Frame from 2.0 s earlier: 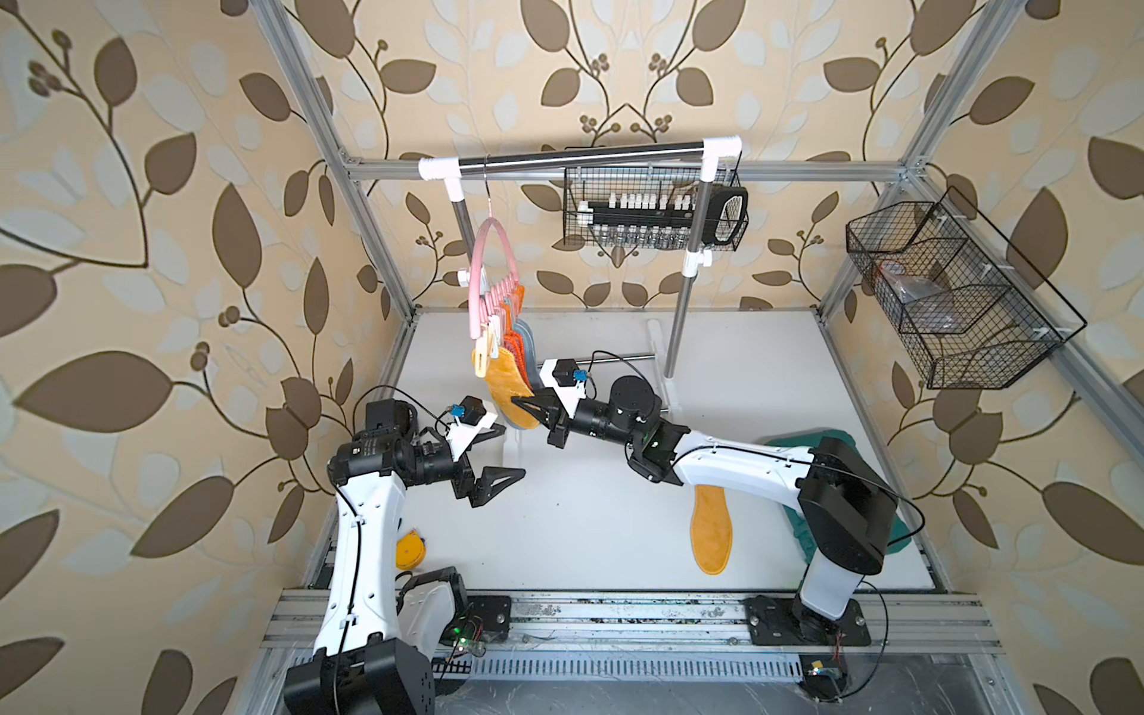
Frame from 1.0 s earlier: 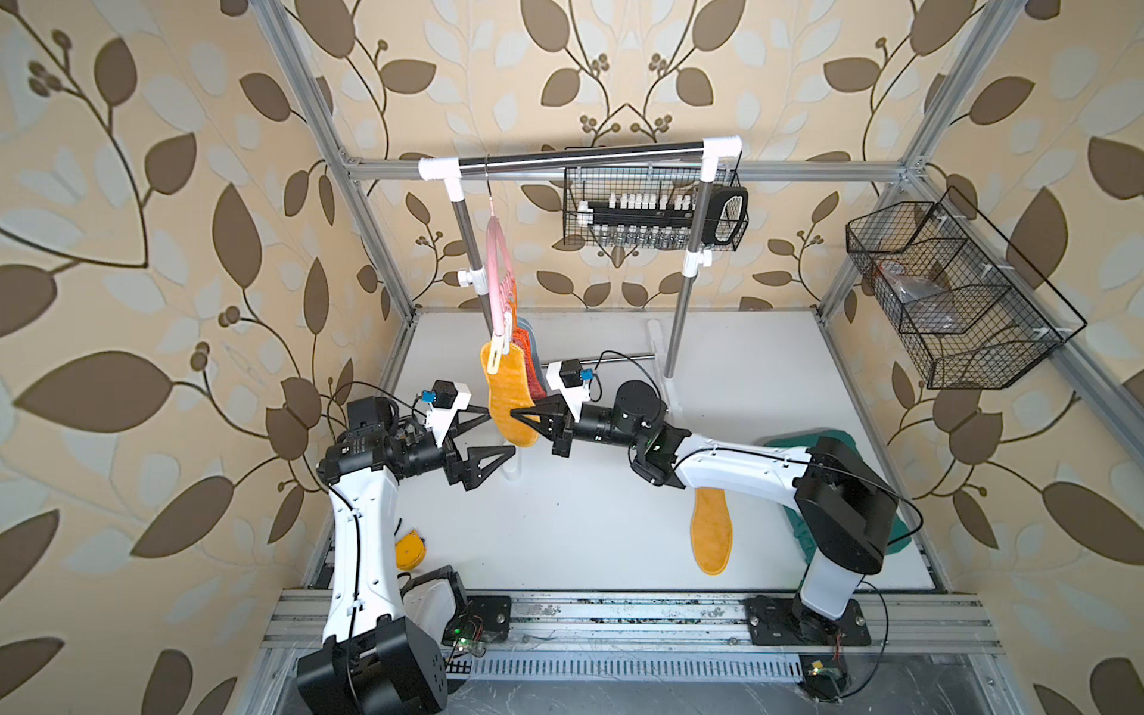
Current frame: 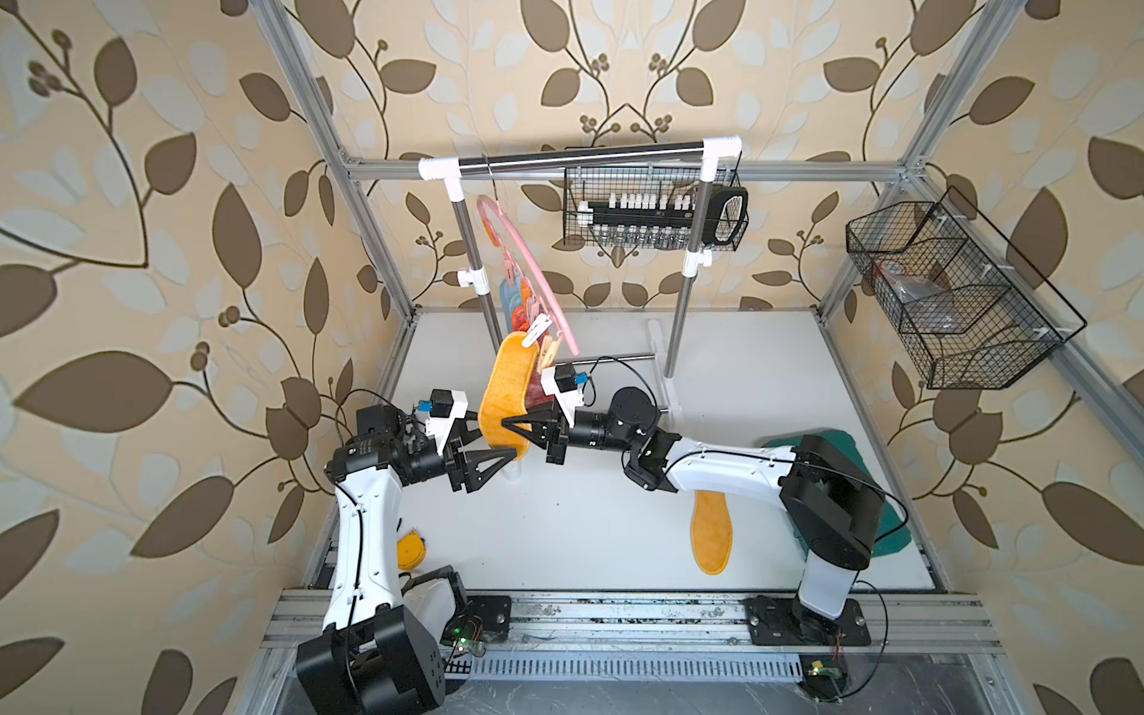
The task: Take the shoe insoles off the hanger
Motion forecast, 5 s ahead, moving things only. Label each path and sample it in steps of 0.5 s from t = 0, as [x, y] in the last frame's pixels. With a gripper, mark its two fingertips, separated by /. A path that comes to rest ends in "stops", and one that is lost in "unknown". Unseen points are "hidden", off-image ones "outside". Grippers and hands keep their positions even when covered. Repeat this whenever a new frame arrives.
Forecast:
orange insole: [508, 393] [506, 392] [507, 396] [509, 400] [515, 405] [526, 412] stops
robot's left gripper: [504, 420]/[515, 451] [513, 428]/[519, 449] [516, 439]/[517, 442] [519, 446]/[519, 448] [524, 456]/[525, 458] [530, 458]/[531, 460] stops
robot's right gripper: [504, 421]/[504, 419] [503, 419]/[503, 417] [502, 422]/[503, 417] [501, 425]/[508, 406] [519, 428]/[526, 416] [547, 415]/[555, 404] [581, 371]/[589, 362] [569, 337]/[573, 326] [539, 346]/[541, 338] stops

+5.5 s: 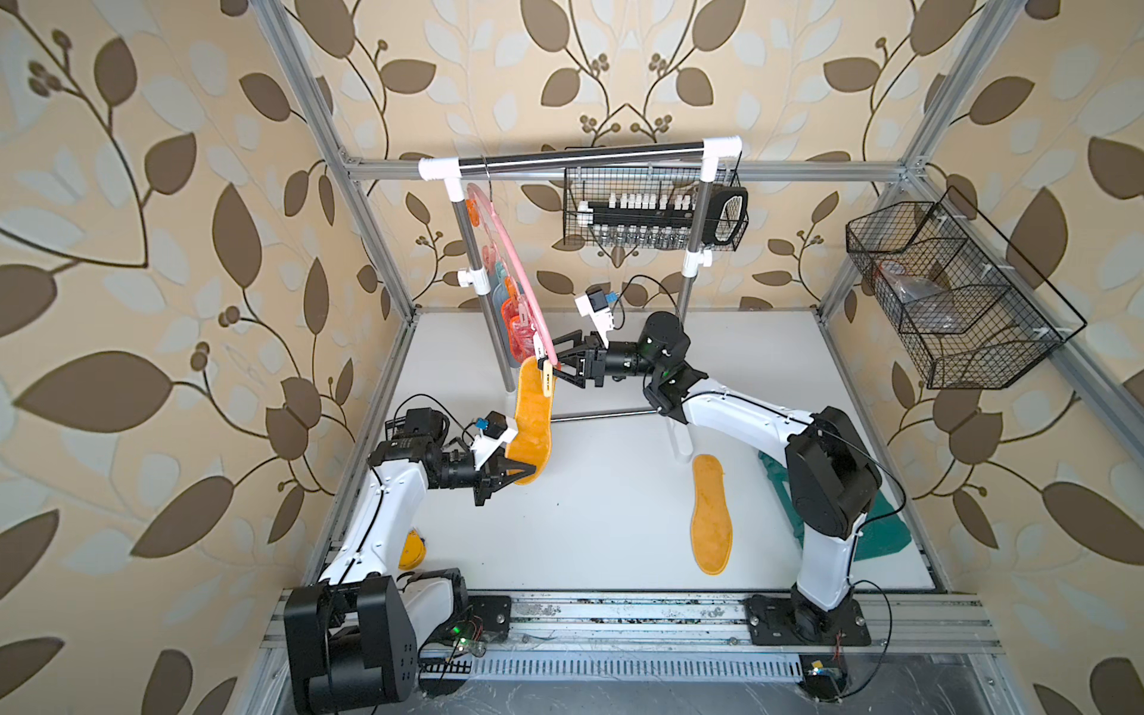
orange insole: [531, 420] [531, 420] [532, 420] [540, 429] [543, 438] [545, 444] [545, 445] [546, 446] [548, 450] [549, 462] [550, 469]
robot's left gripper: [534, 467]/[535, 469] [534, 468]/[535, 470] [535, 468]/[535, 470] [535, 476]/[536, 478] [537, 485]/[537, 487] [537, 489]/[537, 491] [537, 491]/[538, 493] [537, 492]/[538, 494] [537, 492]/[538, 494] [537, 510]/[538, 512] [538, 518]/[538, 520]
robot's right gripper: [539, 363]/[539, 350] [531, 349]/[533, 336] [528, 340]/[529, 336] [527, 335]/[531, 330] [543, 334]/[550, 331] [561, 343]/[570, 344] [578, 365]/[590, 369] [593, 399]/[608, 403] [602, 444]/[621, 442] [598, 522]/[619, 504] [544, 542]/[563, 509]

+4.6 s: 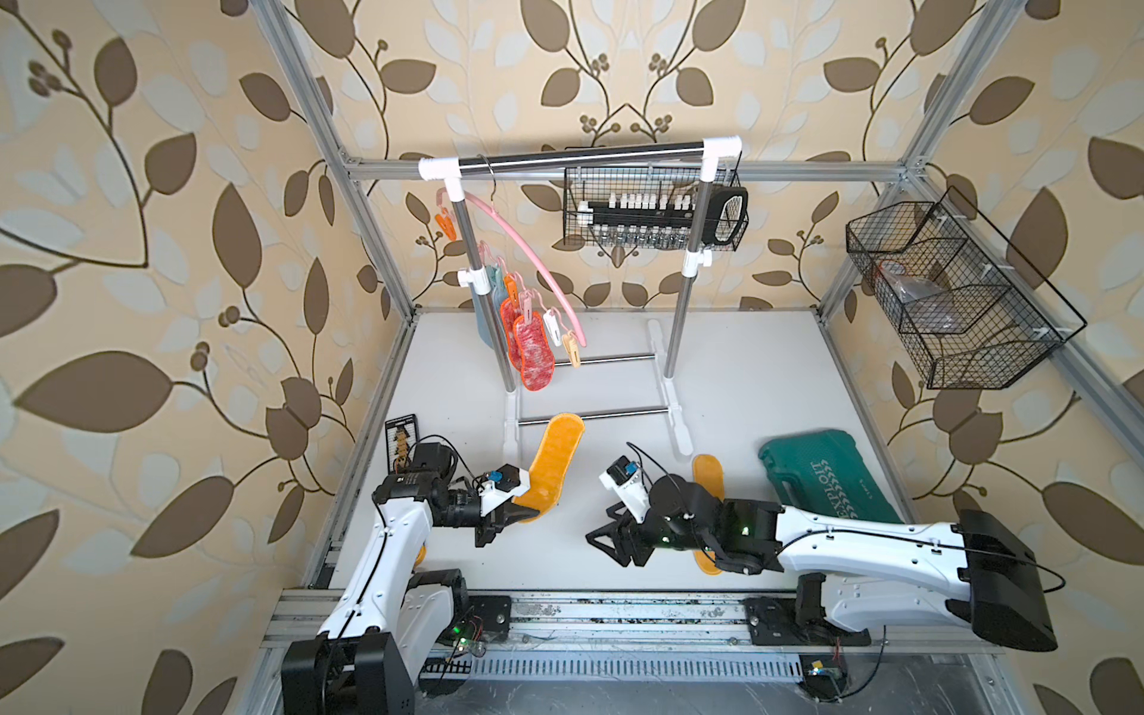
orange insole: [549, 465] [551, 470] [543, 461] [553, 476] [556, 479] [585, 488] [636, 507] [658, 512] [667, 512] [673, 513] [685, 515]
robot's left gripper: [537, 510]/[537, 512] [538, 517]/[538, 520] [539, 516]/[539, 518] [539, 519]/[539, 521] [540, 515]/[540, 524] [529, 470]/[540, 515] [501, 456]/[525, 491] stops
robot's right gripper: [588, 538]/[607, 515] [537, 539]/[557, 504] [537, 515]/[558, 479] [537, 510]/[553, 478] [539, 487]/[540, 485] [581, 485]/[582, 484] [643, 504]/[644, 504] [656, 508]/[671, 504] [669, 514]/[689, 509] [684, 517]/[697, 515] [699, 517]/[711, 516]

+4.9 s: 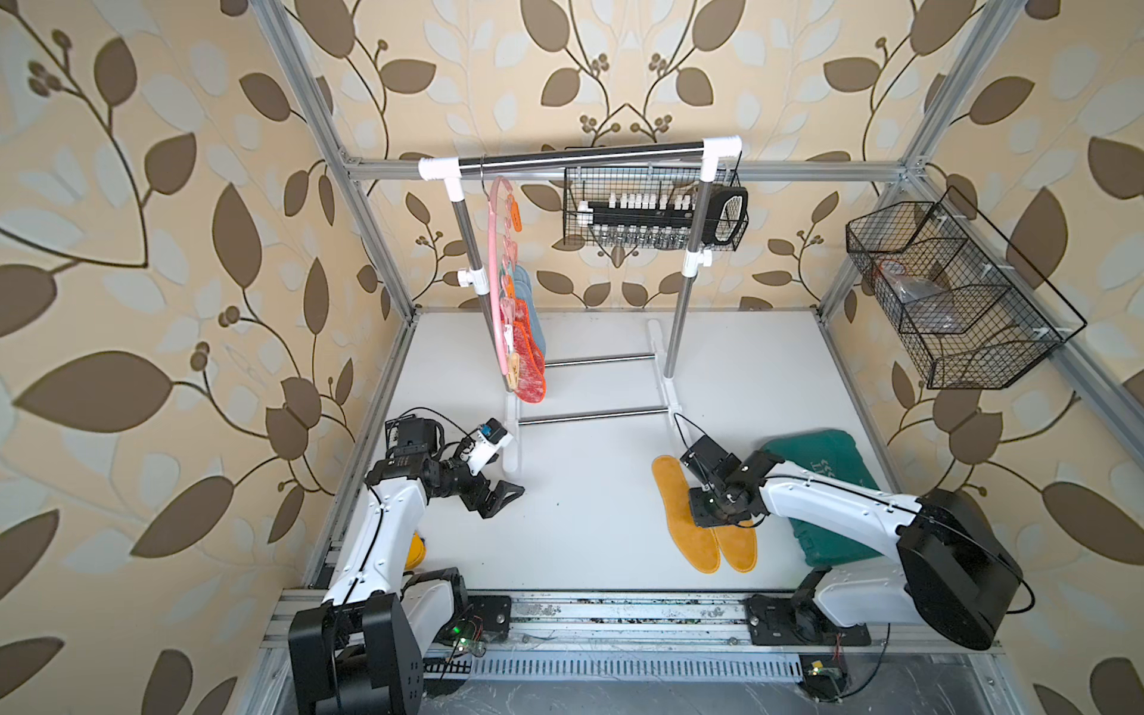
robot's right gripper: [699, 516]/[711, 515] [684, 514]/[710, 512] [664, 504]/[694, 499] [683, 516]/[708, 515] [691, 514]/[708, 516] [692, 513]/[718, 516] [665, 499]/[697, 496] [686, 495]/[714, 499] [675, 495]/[702, 499] [679, 494]/[710, 499] [669, 456]/[697, 452]

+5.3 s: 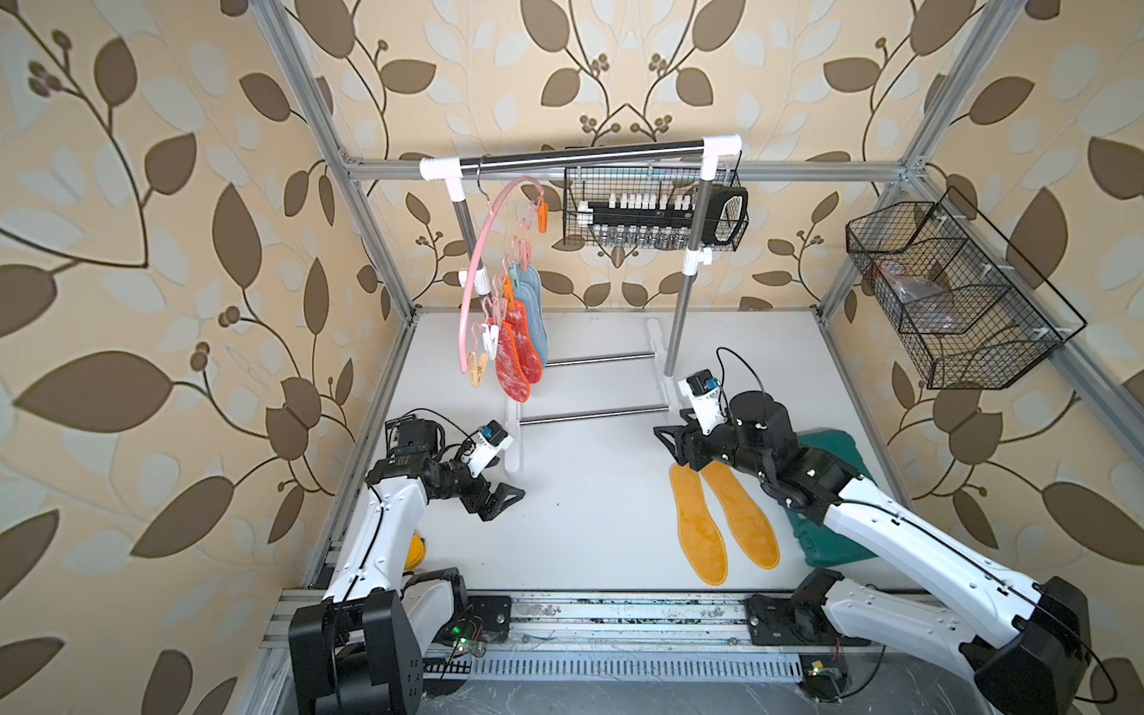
red patterned insole: [511, 361] [514, 361] [515, 361] [515, 361] [517, 364] [518, 371] [513, 376] [514, 379] [513, 387] stops
pink clip hanger: [500, 275] [500, 275] [500, 275] [501, 275] [504, 276] [509, 279] [517, 284] stops
robot's left gripper: [498, 462]/[522, 494] [497, 461]/[521, 493] [495, 460]/[520, 492] [495, 459]/[520, 492] [497, 459]/[521, 492] [498, 428]/[522, 463] [496, 413]/[523, 443] [490, 406]/[518, 432] [506, 407]/[521, 429] [517, 423]/[518, 425] [517, 424]/[518, 426]
robot's right gripper: [655, 431]/[679, 416] [592, 428]/[607, 400] [524, 410]/[540, 380] [507, 383]/[518, 368] [524, 379]/[525, 378] [519, 389]/[520, 388] [512, 402]/[513, 400] [518, 405]/[519, 403] [515, 416]/[515, 414] [514, 419]/[517, 405] [515, 442]/[529, 399]

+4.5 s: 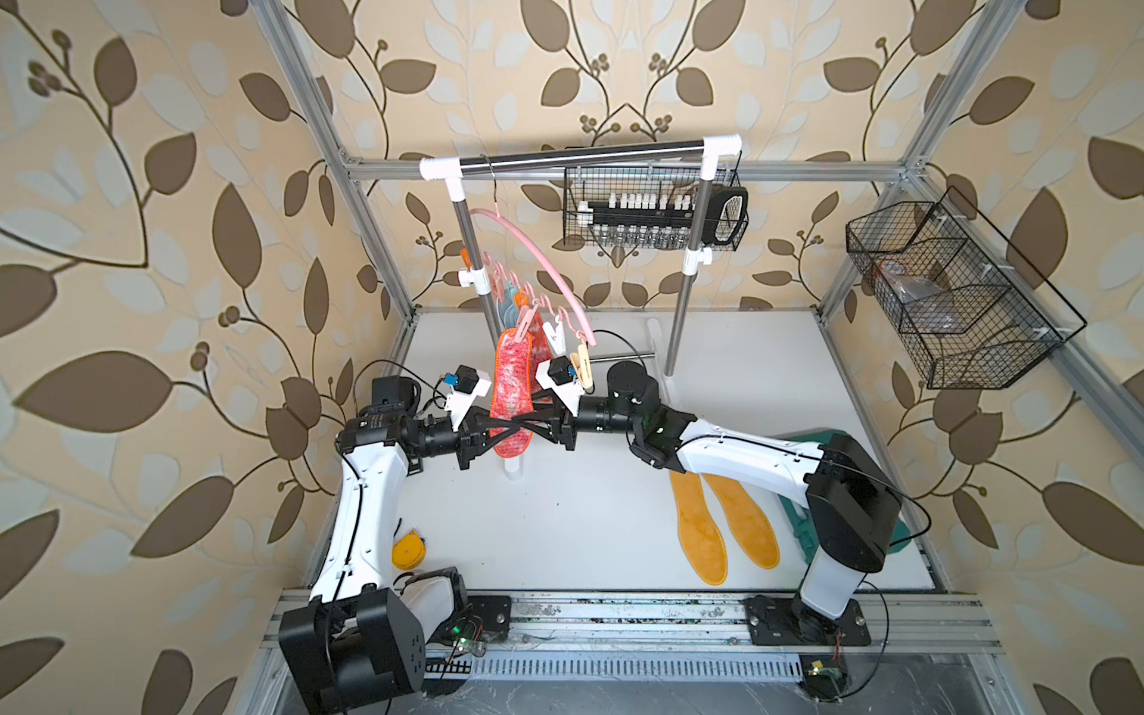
red patterned insole: [513, 393] [513, 393] [511, 396] [510, 399] [510, 401] [511, 402] [513, 403] [515, 404] [517, 405] [518, 424] [518, 447]
pink clip hanger: [529, 288] [523, 285] [510, 280] stops
robot's left gripper: [517, 423]/[518, 425] [517, 424]/[518, 426] [517, 428]/[518, 430] [517, 431]/[517, 433] [517, 435]/[518, 437] [517, 436]/[518, 438] [519, 436]/[520, 438] [522, 437]/[523, 440] [523, 437]/[524, 439] [523, 458]/[524, 461] [521, 483]/[522, 486]
robot's right gripper: [513, 419]/[518, 404] [517, 444]/[531, 402] [541, 430]/[566, 400] [574, 372]/[592, 349] [548, 320]/[553, 307] [522, 328]/[520, 320] [512, 327]/[509, 320] [506, 326]/[504, 320] [503, 327]/[502, 324] [503, 323]/[503, 321] [512, 330]/[514, 329]

